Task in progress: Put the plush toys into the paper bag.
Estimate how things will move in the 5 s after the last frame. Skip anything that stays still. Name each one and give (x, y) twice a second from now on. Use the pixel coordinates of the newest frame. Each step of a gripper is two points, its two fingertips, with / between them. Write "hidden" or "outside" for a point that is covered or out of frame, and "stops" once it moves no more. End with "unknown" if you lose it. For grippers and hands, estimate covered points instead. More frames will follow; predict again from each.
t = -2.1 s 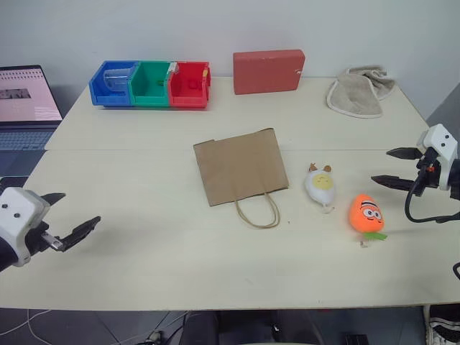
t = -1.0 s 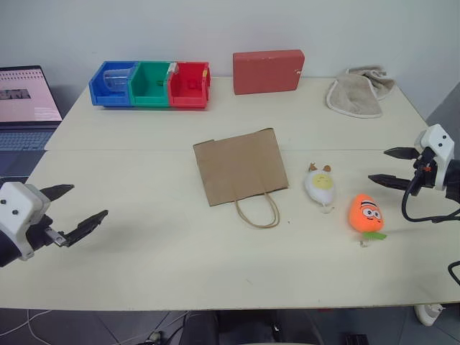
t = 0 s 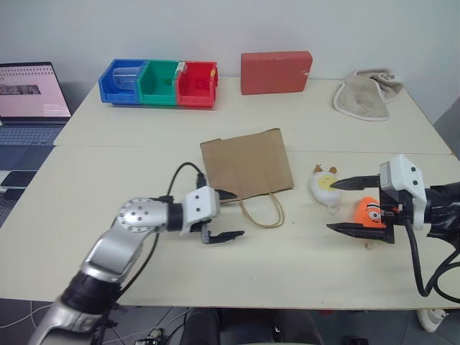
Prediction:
brown paper bag: (248, 167) (248, 166) (249, 166) (249, 164) (250, 161) (250, 161) (248, 160) (246, 156) (244, 152) (249, 158) (253, 164)
left gripper: (239, 196)/(244, 232) (253, 197)/(258, 223) (260, 198)/(265, 212) (267, 191)/(271, 195) (265, 170)/(268, 173) (263, 166)/(266, 169) (262, 154)/(265, 157) (258, 135)/(261, 138) (255, 116)/(258, 119) (260, 139)/(263, 142) (264, 164)/(267, 167)
right gripper: (329, 186)/(326, 225) (326, 194)/(321, 229) (326, 197)/(318, 228) (314, 202)/(307, 222) (272, 193)/(270, 196) (256, 182)/(253, 185) (252, 181)/(248, 183) (250, 181)/(247, 184) (249, 181)/(245, 184) (278, 179)/(270, 191) (315, 177)/(302, 202)

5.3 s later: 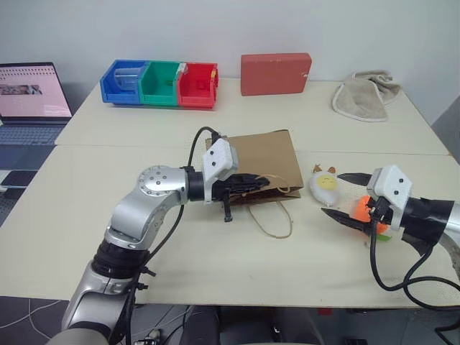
white and yellow egg plush toy: (326, 187) (324, 186) (323, 187) (305, 210) (266, 193) hidden (246, 178) stops
left gripper: (267, 179)/(270, 183) (269, 169)/(272, 173) (269, 165)/(272, 168) (271, 158)/(274, 162) (273, 155)/(276, 159) (276, 156)/(279, 160) (274, 150)/(277, 154) (275, 149)/(278, 152) (276, 151)/(279, 155) (277, 157)/(280, 160) (275, 157)/(277, 161)
right gripper: (337, 176)/(321, 208) (333, 182)/(323, 204) (329, 190)/(326, 200) (319, 211)/(321, 220) (276, 194)/(277, 202) (253, 180)/(252, 185) (250, 174)/(243, 187) (272, 165)/(260, 199) (333, 186)/(323, 224) (382, 201)/(369, 232) (369, 208)/(368, 216)

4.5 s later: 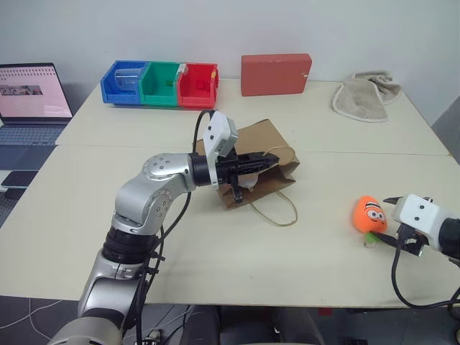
brown paper bag: (250, 162) (250, 162) (251, 161) (250, 161) (249, 162) (248, 162) (248, 162) (248, 162) (248, 162) (254, 152) (270, 157)
white and yellow egg plush toy: (246, 178) (246, 178) (245, 176) (241, 177) (240, 173) (240, 173) (240, 173) (240, 173) (240, 173) (254, 165) (273, 168)
orange carrot plush toy: (371, 218) (364, 211) (277, 195) (262, 176) (261, 171) (263, 171) (264, 171) (264, 171) (264, 171) (274, 146) (290, 145)
left gripper: (277, 157)/(280, 160) (275, 157)/(277, 161) (270, 145)/(273, 149) (264, 139)/(267, 143) (266, 141)/(269, 144) (267, 141)/(270, 144) (267, 141)/(270, 144) (267, 141)/(270, 144) (266, 140)/(268, 144) (258, 100)/(261, 103) (260, 88)/(264, 93)
right gripper: (382, 201)/(369, 232) (369, 208)/(368, 216) (285, 192)/(287, 201) (267, 174)/(267, 183) (259, 171)/(259, 180) (262, 167)/(260, 193) (270, 174)/(268, 214) (290, 190)/(275, 214) (285, 201)/(279, 207) (309, 161)/(307, 164) (326, 132)/(322, 136)

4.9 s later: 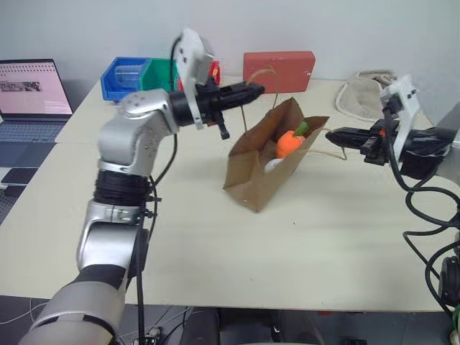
brown paper bag: (271, 157) (268, 158) (268, 158) (268, 158) (269, 158) (272, 159) (277, 160) (282, 174) (286, 180) (286, 183) (284, 184)
left gripper: (261, 86)/(264, 90) (258, 95)/(264, 106) (224, 106)/(240, 134) (223, 142)/(239, 164) (234, 155)/(251, 180) (245, 152)/(270, 174) (255, 165)/(262, 170) (252, 170)/(256, 173) (252, 169)/(255, 172) (251, 170)/(253, 173) (235, 162)/(240, 184)
right gripper: (327, 133)/(325, 136) (321, 127)/(310, 134) (369, 87)/(344, 103) (339, 131)/(330, 167) (328, 154)/(323, 194) (326, 155)/(321, 197) (321, 158)/(314, 199) (348, 155)/(338, 198) (362, 160)/(350, 204) (362, 163)/(351, 208) (355, 166)/(346, 209)

